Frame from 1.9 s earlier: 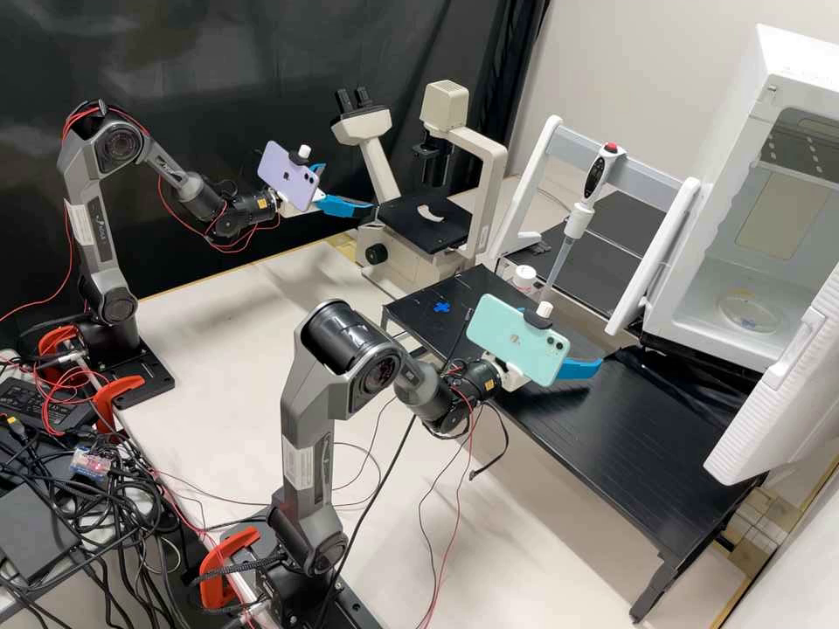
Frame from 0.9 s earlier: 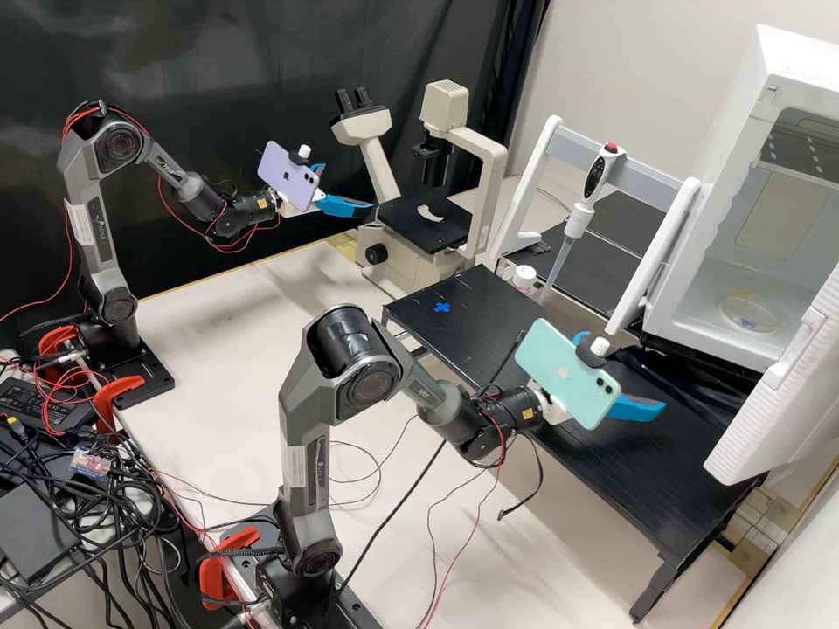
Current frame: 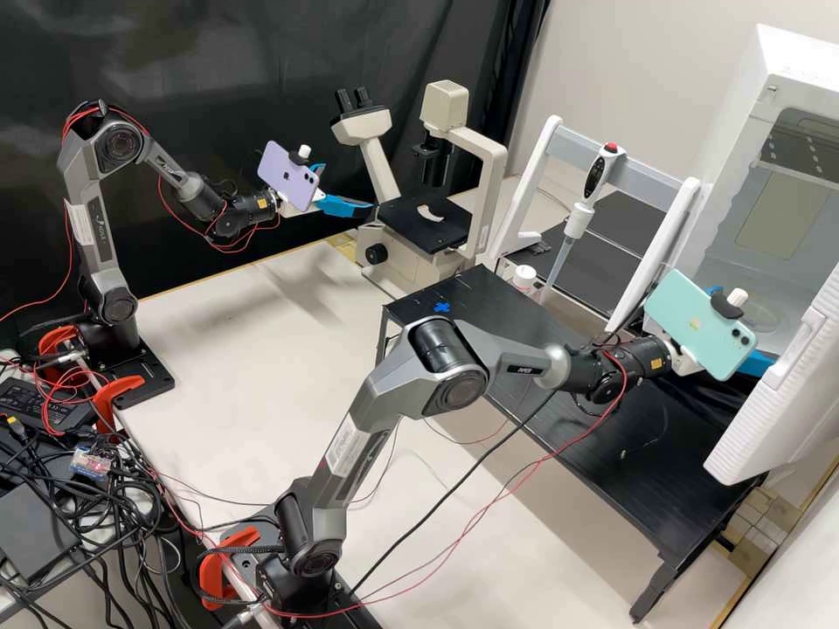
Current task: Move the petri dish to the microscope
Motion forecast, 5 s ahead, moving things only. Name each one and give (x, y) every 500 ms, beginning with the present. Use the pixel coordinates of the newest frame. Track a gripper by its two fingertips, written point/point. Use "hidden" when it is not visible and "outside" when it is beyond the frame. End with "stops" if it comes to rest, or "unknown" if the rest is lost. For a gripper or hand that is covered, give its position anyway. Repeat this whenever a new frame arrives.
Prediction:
clear petri dish: (749, 312) hidden hidden hidden hidden hidden hidden hidden hidden hidden (519, 278)
robot's right gripper: (796, 365)/(729, 296) (806, 347)/(735, 287) (794, 342)/(720, 293) (796, 334)/(738, 297) (797, 333)/(740, 296) (796, 333)/(738, 296) (794, 336)/(737, 298) (812, 360)/(754, 317) (786, 347)/(724, 301) (694, 356)/(633, 311) (548, 285)/(482, 260)

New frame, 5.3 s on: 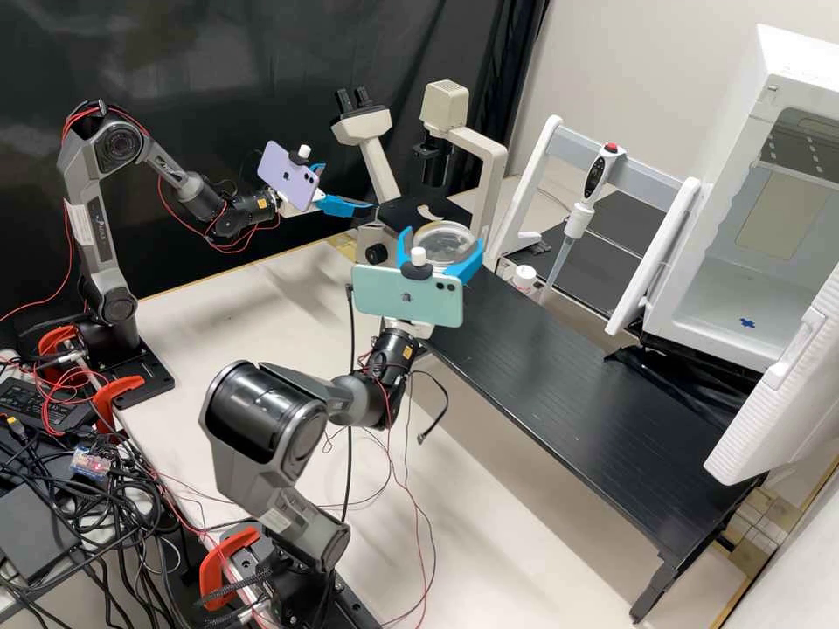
clear petri dish: (443, 245) (416, 228) hidden hidden hidden hidden hidden hidden hidden hidden hidden
robot's right gripper: (481, 249)/(415, 236) (439, 217)/(378, 214) (447, 225)/(393, 220) (464, 227)/(413, 216) (468, 215)/(418, 207) (465, 228)/(417, 217) (458, 236)/(409, 223) (444, 232)/(394, 221) (447, 229)/(398, 219) (455, 232)/(391, 219) (466, 235)/(401, 223)

